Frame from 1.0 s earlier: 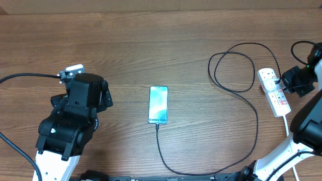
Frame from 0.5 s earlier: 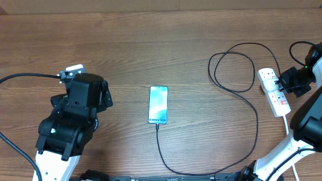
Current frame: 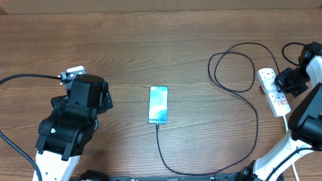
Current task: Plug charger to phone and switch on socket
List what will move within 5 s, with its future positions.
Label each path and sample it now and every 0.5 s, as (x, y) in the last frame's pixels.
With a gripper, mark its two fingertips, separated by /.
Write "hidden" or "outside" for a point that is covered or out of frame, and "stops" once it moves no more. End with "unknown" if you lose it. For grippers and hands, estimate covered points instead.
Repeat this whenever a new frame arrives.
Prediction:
robot's left gripper: (67, 100)/(98, 90) (65, 101)/(97, 90) (47, 123)/(81, 108) (47, 126)/(81, 112) (37, 134)/(70, 115) (25, 161)/(57, 139) outside/(54, 169) outside/(53, 177) stops
robot's right gripper: (279, 92)/(279, 92) (274, 97)/(274, 97) (310, 51)/(310, 51) outside (321, 30)/outside (316, 140)/outside outside outside outside (297, 127)/outside (262, 95)/(280, 101)

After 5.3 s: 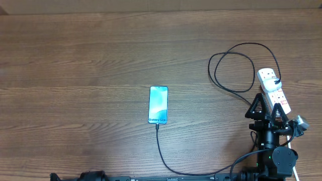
robot's left gripper: outside/(53, 178) outside/(53, 178) outside/(53, 178) outside/(53, 178) outside/(55, 172) (62, 127)/(85, 113) (70, 107)/(96, 100) (76, 107)/(104, 104) stops
robot's right gripper: (260, 95)/(277, 105) (256, 96)/(273, 106) (245, 98)/(268, 104) stops

